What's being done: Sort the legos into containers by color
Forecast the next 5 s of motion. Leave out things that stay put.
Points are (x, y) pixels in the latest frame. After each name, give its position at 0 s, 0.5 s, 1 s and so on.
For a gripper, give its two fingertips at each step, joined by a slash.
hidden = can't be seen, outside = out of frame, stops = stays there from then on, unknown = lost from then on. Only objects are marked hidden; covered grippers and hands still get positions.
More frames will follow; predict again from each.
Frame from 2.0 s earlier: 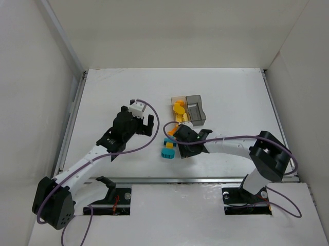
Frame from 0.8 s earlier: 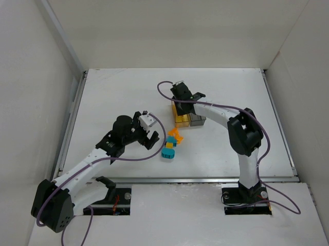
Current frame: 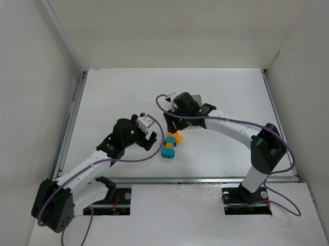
teal and yellow lego stack: (169, 151) (162, 164) (158, 174) (155, 182) stops
teal lego brick: (170, 142) (167, 155) (164, 165) (162, 172) stops
small teal lego: (171, 139) (168, 152) (165, 161) (162, 169) stops
orange lego piece: (179, 138) (179, 138) (179, 139) (178, 139) (178, 139) (178, 139) (178, 139) (178, 128) (178, 120) hidden hidden
robot's right gripper: (169, 130)/(178, 125) (166, 142)/(169, 140) (164, 143)/(169, 140) (172, 139)/(182, 135) (175, 140)/(184, 137) (175, 138)/(181, 136) (175, 139)/(180, 137) (170, 133)/(175, 130) (177, 110)/(182, 109) (175, 112)/(187, 109) (176, 143)/(184, 139)

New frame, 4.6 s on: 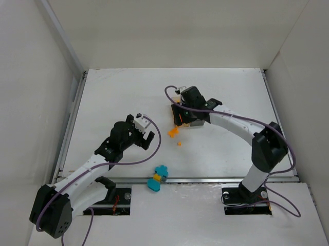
robot's left gripper: (139, 125)/(153, 136) (140, 126)/(154, 137) (140, 126)/(154, 137) (148, 127)/(158, 141) (160, 123)/(167, 139) (167, 121)/(171, 138) (168, 126)/(170, 137) (170, 132)/(170, 134) (167, 134)/(167, 137) (181, 108)/(182, 111) (176, 104)/(182, 118)
robot's right gripper: (175, 123)/(185, 119) (175, 144)/(183, 141) (177, 143)/(180, 143) (176, 112)/(178, 112) (176, 112)/(185, 110) (181, 103)/(191, 101) (183, 102)/(193, 100) (184, 105)/(194, 103) (186, 105)/(196, 104) (189, 102)/(198, 100) (190, 101)/(200, 100)

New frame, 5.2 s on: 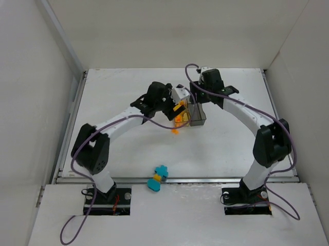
robot's left gripper: (171, 98)/(179, 112) (136, 121)/(152, 129) (130, 121)/(148, 128) (129, 120)/(147, 128) (132, 120)/(146, 126) (145, 124)/(157, 136) (160, 115)/(169, 129) (165, 113)/(172, 128) (169, 116)/(172, 131) (171, 125)/(173, 134) (173, 130)/(174, 132)
robot's right gripper: (190, 100)/(200, 98) (171, 133)/(183, 129) (169, 137)/(180, 134) (172, 133)/(174, 132) (172, 130)/(173, 129) (180, 105)/(182, 104) (182, 111)/(189, 109) (181, 112)/(187, 109) (182, 111)/(188, 109) (189, 110)/(195, 109) (192, 112)/(198, 111)

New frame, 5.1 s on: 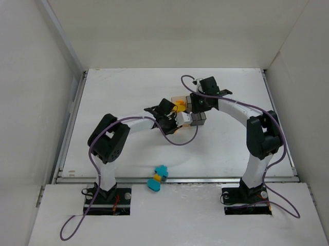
teal lego brick: (162, 172) (162, 172) (162, 172) (162, 172) (162, 172) (162, 172) (151, 166) (139, 158) (134, 154) (133, 159) hidden
small teal lego: (162, 169) (162, 169) (162, 169) (162, 169) (162, 169) hidden (149, 159) (145, 157) (139, 155) hidden hidden
orange lego wedge: (175, 131) hidden (180, 120) hidden (180, 120) stops
robot's left gripper: (173, 131)/(173, 132) (179, 106)/(180, 108) (180, 103)/(184, 116) (150, 96)/(163, 107) (120, 115)/(137, 118) (118, 116)/(136, 119) (117, 117)/(135, 119) (117, 116)/(135, 119) (114, 118)/(132, 121) (90, 122)/(109, 119) (91, 119)/(111, 116)
robot's right gripper: (192, 112)/(198, 110) (193, 111)/(199, 109) (195, 108)/(201, 107) (185, 119)/(197, 114) (167, 164)/(174, 152) (165, 179)/(171, 170) (165, 176)/(167, 173) (164, 171)/(164, 171) (156, 168)/(165, 158) (134, 162)/(145, 148) (135, 158)/(142, 148)

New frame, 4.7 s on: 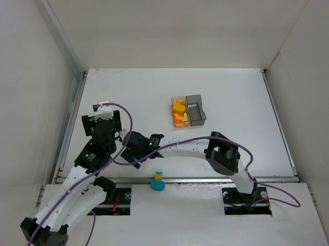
teal lego brick: (134, 159) hidden (131, 157) (152, 122) (153, 127) (152, 130) (150, 128) (149, 123) hidden hidden (196, 107)
robot's left gripper: (91, 120)/(111, 117) (91, 119)/(111, 116) (93, 118)/(114, 117) (111, 104)/(132, 117) (153, 113)/(151, 133) (155, 125)/(152, 132) (154, 129)/(152, 134) (148, 118)/(150, 125) (156, 112)/(159, 117) (175, 95)/(178, 100) (197, 101)/(200, 109)
robot's right gripper: (135, 162)/(144, 150) (135, 159)/(140, 150) (134, 159)/(137, 154) (154, 126)/(158, 123) (155, 130)/(156, 125) (153, 136)/(154, 132) (156, 138)/(157, 134) (187, 114)/(192, 113) (192, 106)/(199, 106) (196, 100)/(209, 99) (214, 99)/(228, 101)

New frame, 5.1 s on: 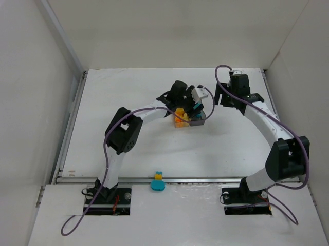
teal and yellow lego stack: (158, 182) (158, 182) (158, 182) (158, 182) (158, 182) (157, 181) (157, 174) (167, 138) (163, 130) stops
teal lego brick: (196, 107) (196, 116) stops
robot's left gripper: (195, 100)/(201, 112) (180, 81)/(191, 96) (103, 105)/(124, 106) (103, 109)/(124, 110) (103, 108)/(124, 109) (103, 109)/(124, 110) (109, 108)/(130, 112) (133, 113)/(147, 128) (152, 120)/(157, 140) (159, 122)/(162, 142) (159, 123)/(162, 135)
robot's right gripper: (214, 100)/(228, 102) (213, 95)/(229, 95) (161, 165)/(170, 153) (158, 179)/(160, 170) (155, 180)/(157, 172) (157, 178)/(157, 175) (157, 172)/(158, 169) (170, 135)/(173, 133) (165, 127)/(168, 126) stops

